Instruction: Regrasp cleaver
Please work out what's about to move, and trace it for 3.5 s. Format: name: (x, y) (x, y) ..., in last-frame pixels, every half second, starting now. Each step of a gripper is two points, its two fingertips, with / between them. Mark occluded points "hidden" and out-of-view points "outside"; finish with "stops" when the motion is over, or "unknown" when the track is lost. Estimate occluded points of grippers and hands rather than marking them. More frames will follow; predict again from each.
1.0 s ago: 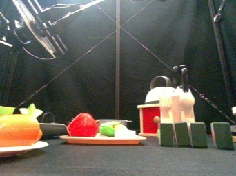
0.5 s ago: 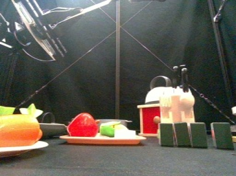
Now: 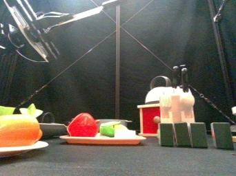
cleaver with black handle: (86, 14) (86, 30) (82, 52) (78, 68) (76, 71) (78, 68) (77, 65) (77, 62)
left gripper: (75, 15)/(74, 18) (74, 30)/(73, 33) (71, 49)/(69, 52) (68, 63)/(66, 67) (66, 67)/(63, 70) (67, 63)/(65, 67) (67, 61)/(65, 64) (66, 58)/(64, 62)
right gripper: outside (125, 11)/(112, 0) (124, 28)/(112, 14) (123, 51)/(113, 36) (115, 59)/(107, 45) (110, 81)/(101, 71) (108, 76)/(103, 68) (107, 71)/(104, 66)

